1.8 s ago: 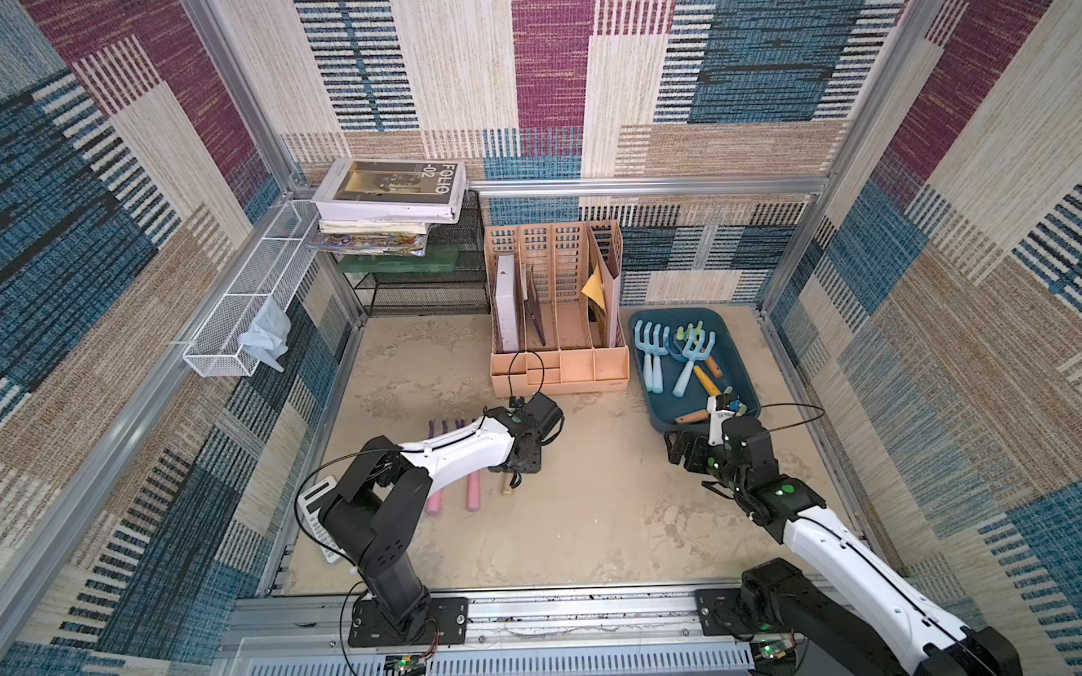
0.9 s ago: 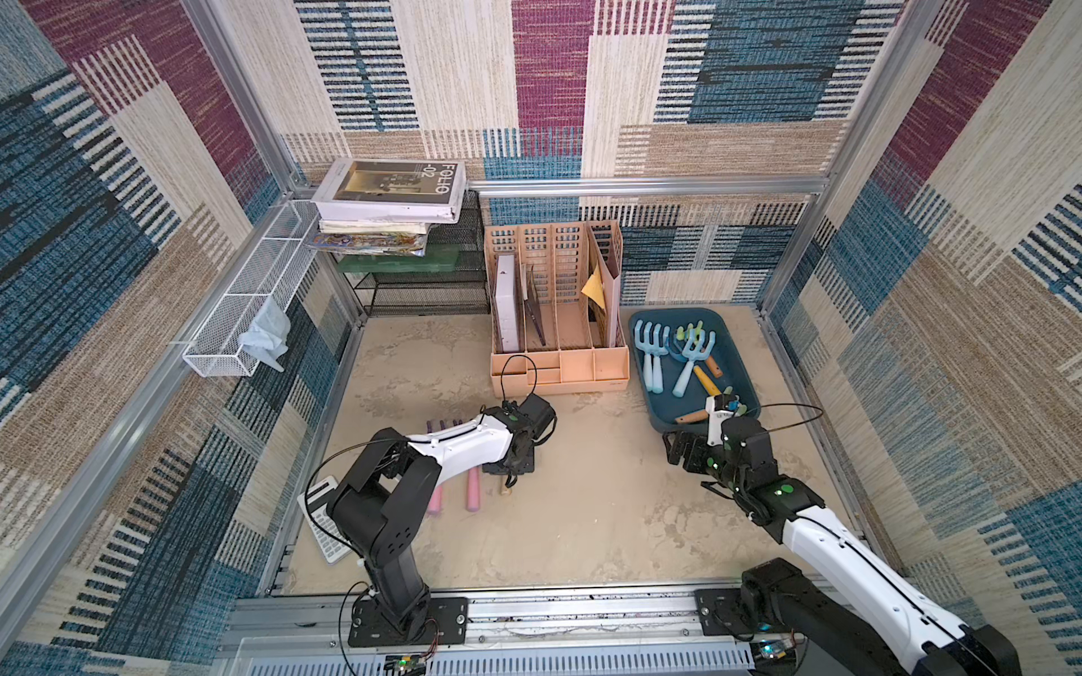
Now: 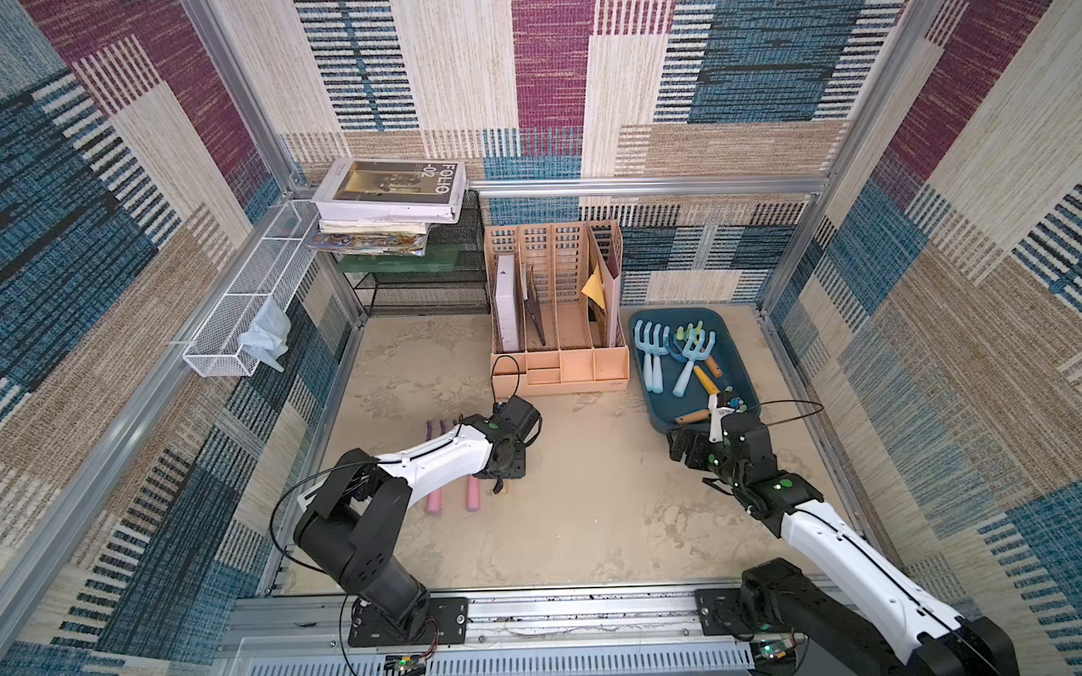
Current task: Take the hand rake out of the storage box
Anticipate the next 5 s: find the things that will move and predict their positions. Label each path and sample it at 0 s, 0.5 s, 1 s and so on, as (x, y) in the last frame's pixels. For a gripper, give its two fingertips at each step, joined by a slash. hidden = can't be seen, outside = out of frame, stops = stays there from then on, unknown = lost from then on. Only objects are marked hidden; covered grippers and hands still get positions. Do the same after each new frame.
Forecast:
teal storage box: (693, 368) (693, 368) (693, 368) (693, 368) (693, 368) (693, 368) (693, 368) (693, 368) (693, 368) (692, 364) (682, 346)
light blue hand fork: (692, 360) (692, 360) (692, 360) (692, 360) (692, 360) (690, 360) (615, 415) (577, 457) stops
lime rake with wooden handle: (703, 350) (703, 350) (703, 350) (699, 350) (696, 350) (695, 348) (695, 348) (695, 348) (695, 348) (695, 345) (686, 329)
left gripper: (497, 468)/(514, 468) (499, 468)/(516, 468) (495, 467)/(516, 467) (470, 472)/(496, 475) (462, 472)/(489, 475) (462, 473)/(489, 477) (464, 475)/(491, 478) (473, 478)/(500, 481) (516, 478)/(543, 485) stops
right gripper: (673, 453)/(671, 433) (673, 454)/(671, 434) (674, 447)/(674, 429) (678, 388)/(692, 388) (677, 370)/(693, 375) (680, 372)/(692, 374) (613, 442)/(625, 438) (576, 479)/(589, 476) (617, 455)/(621, 434) (680, 426)/(684, 409) (676, 403)/(681, 388)

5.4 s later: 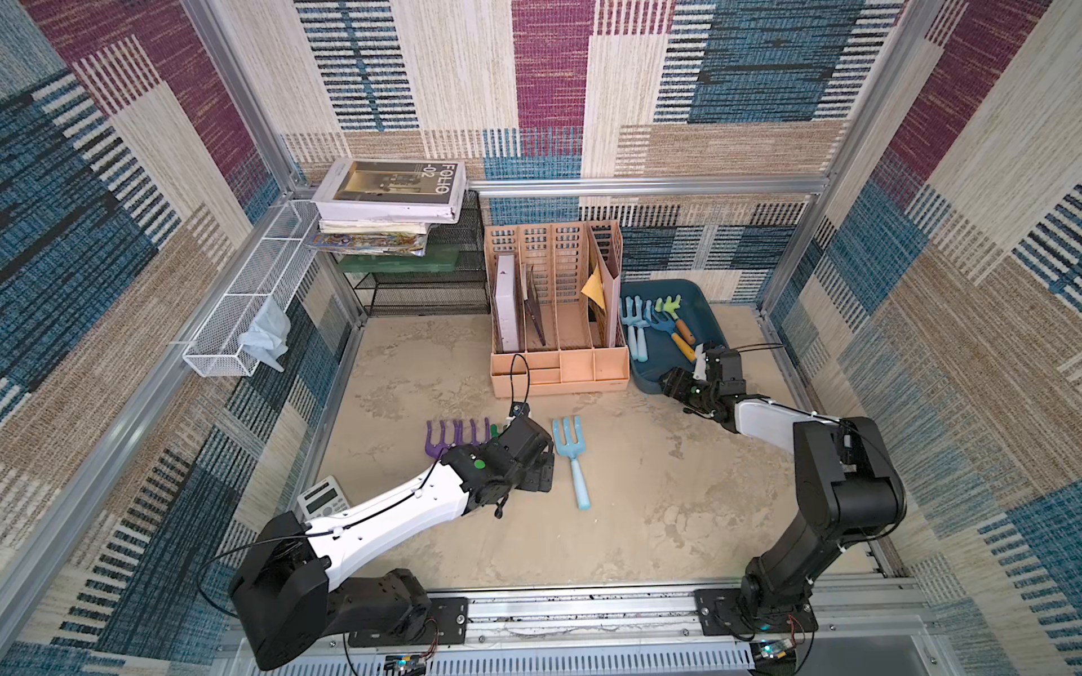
light blue hand fork: (573, 460) (572, 460) (566, 461) (560, 461) (545, 458) (536, 455) stops
blue rake with yellow handle: (673, 336) (673, 336) (673, 336) (673, 336) (673, 336) (673, 336) (673, 336) (673, 336) (673, 335) (671, 332) (671, 309)
left gripper: (516, 477)/(543, 483) (544, 473)/(570, 479) (548, 473)/(569, 477) (553, 473)/(568, 475) (540, 469)/(555, 471) (527, 465)/(548, 467) (499, 467)/(524, 471) (480, 471)/(507, 476) stops
right gripper: (666, 390)/(671, 375) (667, 395)/(672, 380) (675, 401)/(679, 386) (683, 407)/(686, 392) (682, 407)/(685, 392) (681, 406)/(684, 390) (675, 380)/(681, 365) (672, 352)/(684, 341) (674, 330)/(688, 327) (670, 339)/(684, 335) (668, 316)/(682, 314)

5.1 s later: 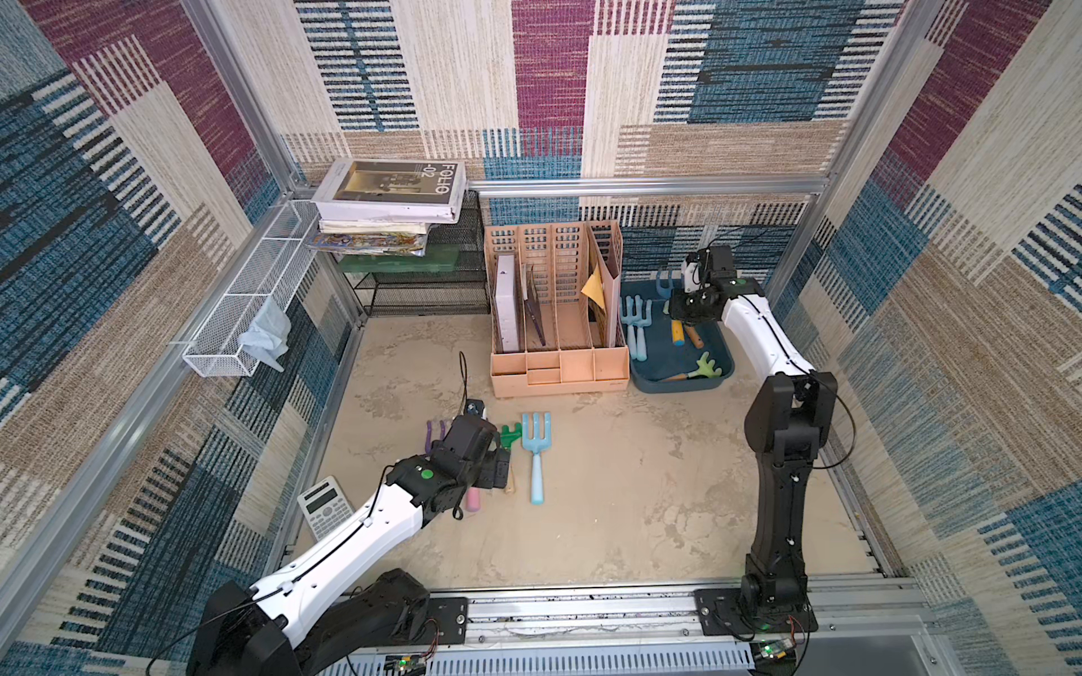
blue rake with yellow handle: (671, 306) (631, 409) (604, 463) (604, 463) (601, 462) (599, 462) (579, 452) (572, 450) stops
left gripper: (473, 475)/(500, 480) (472, 477)/(499, 482) (479, 472)/(506, 477) (521, 470)/(548, 475) (555, 476)/(577, 480) (590, 482)/(606, 486) (578, 471)/(593, 475) (569, 467)/(586, 471) stops
right gripper: (668, 313)/(681, 311) (629, 428)/(642, 424) (600, 480)/(614, 477) (593, 470)/(617, 465) (633, 468)/(647, 456) (672, 467)/(677, 446) (678, 466)/(682, 444) (677, 467)/(681, 445) (676, 468)/(680, 446) (675, 468)/(679, 446) (672, 459)/(676, 439)

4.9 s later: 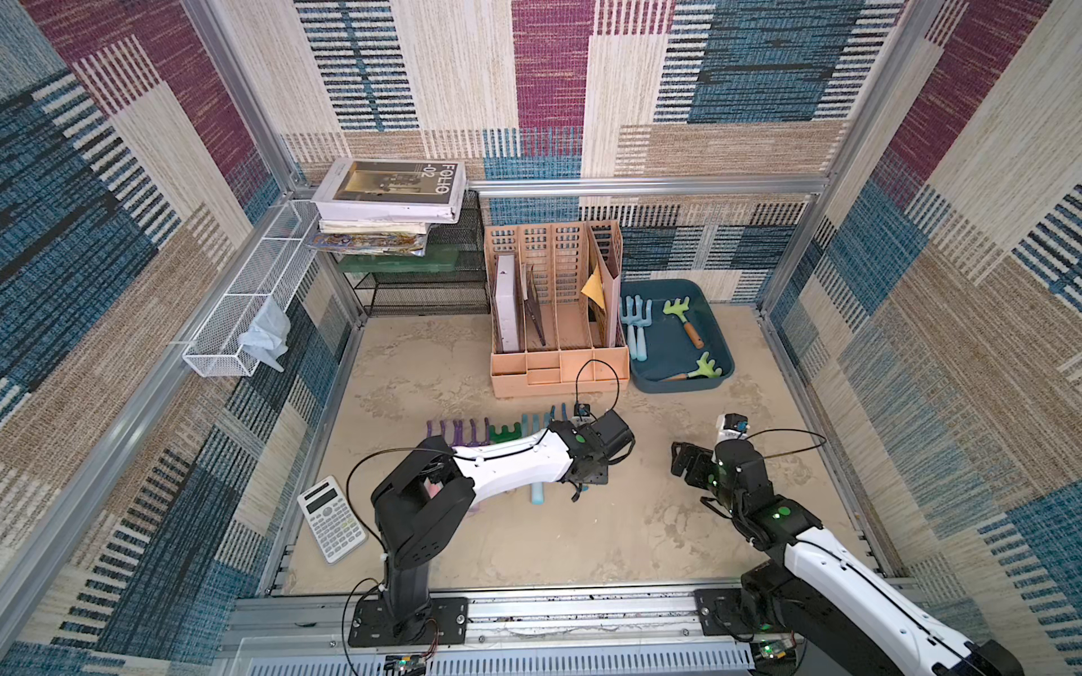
light blue hand fork: (639, 328) (640, 328) (640, 328) (641, 328) (655, 327) (661, 327) (645, 405) (625, 453) (610, 447) (600, 441) (601, 441)
left gripper: (571, 468)/(593, 472) (530, 474)/(554, 478) (488, 481)/(516, 484) (446, 487)/(477, 490) (447, 486)/(478, 489) (444, 488)/(475, 491) stops
right gripper: (675, 468)/(678, 446) (662, 424)/(669, 409) (650, 379)/(660, 372) (637, 335)/(651, 335) (651, 335)/(663, 335) (659, 341)/(671, 340) (644, 427)/(657, 424) (624, 475)/(637, 472) (608, 466)/(622, 463) (598, 461)/(612, 458) (617, 415)/(632, 413)

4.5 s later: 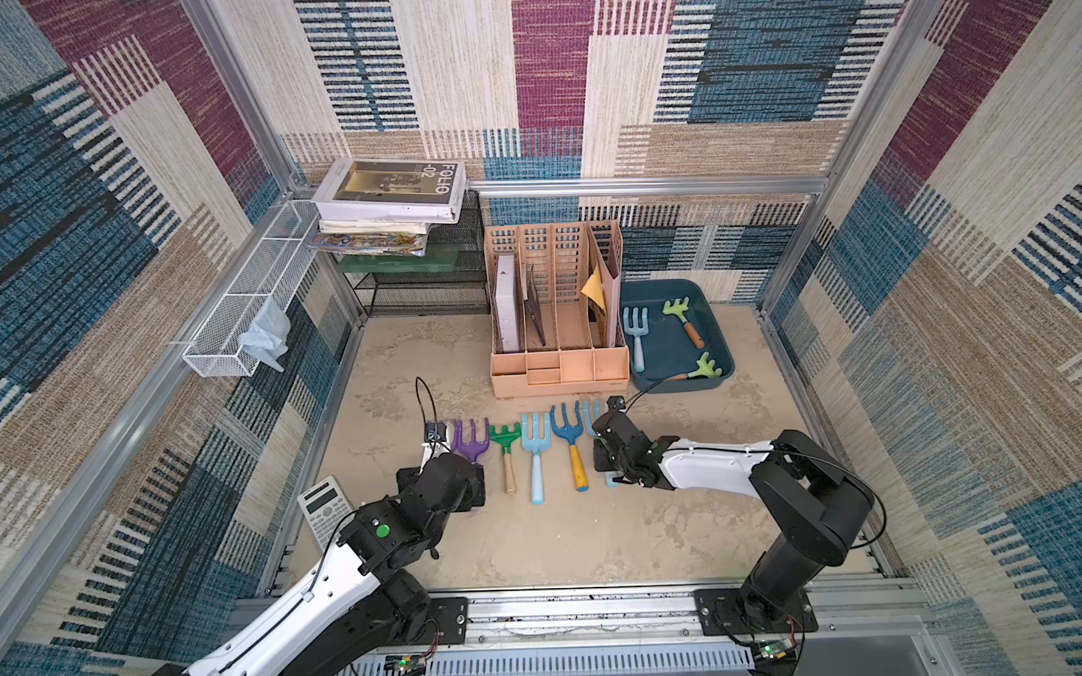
light blue hand fork: (636, 336) (636, 336) (636, 336) (638, 336) (648, 326) (654, 315) (655, 309) (657, 310) (660, 317) (665, 341) (670, 345)
lime rake with wooden handle: (685, 323) hidden hidden (685, 323) hidden hidden hidden hidden hidden hidden (693, 353)
right gripper: (598, 461)/(612, 458) (617, 415)/(632, 413) (635, 368)/(653, 368) (639, 349)/(655, 349) (649, 340)/(663, 341) (658, 333)/(674, 335) (663, 332)/(680, 334) (671, 336)/(687, 338) (676, 348)/(693, 349) (677, 367)/(691, 360) (657, 353)/(666, 340)

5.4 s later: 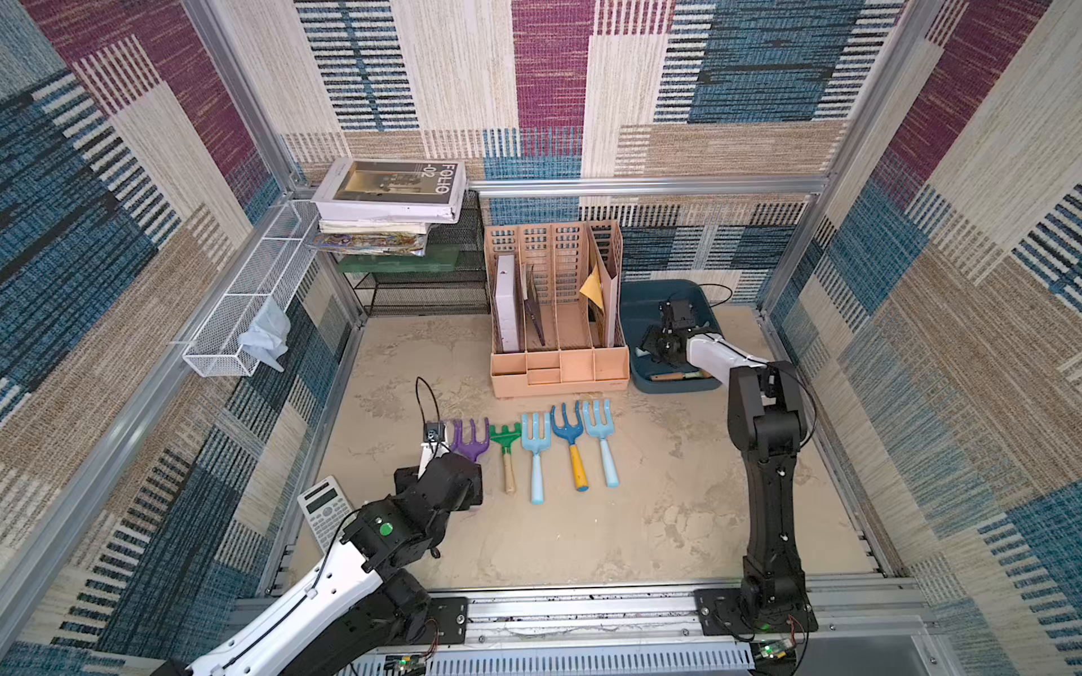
light blue hand fork: (670, 345) (673, 341) (671, 339) (675, 329) (665, 361) (639, 435) (642, 453) (642, 452) (644, 446) (648, 438) (646, 434)
right gripper: (647, 353)/(659, 341) (647, 345)/(661, 353) (654, 346)/(668, 352) (663, 339)/(676, 343) (659, 375)/(671, 374) (637, 451)/(649, 445) (639, 463)/(653, 456) (634, 463)/(652, 462) (637, 462)/(652, 460) (642, 450)/(657, 448) (639, 446)/(654, 444)

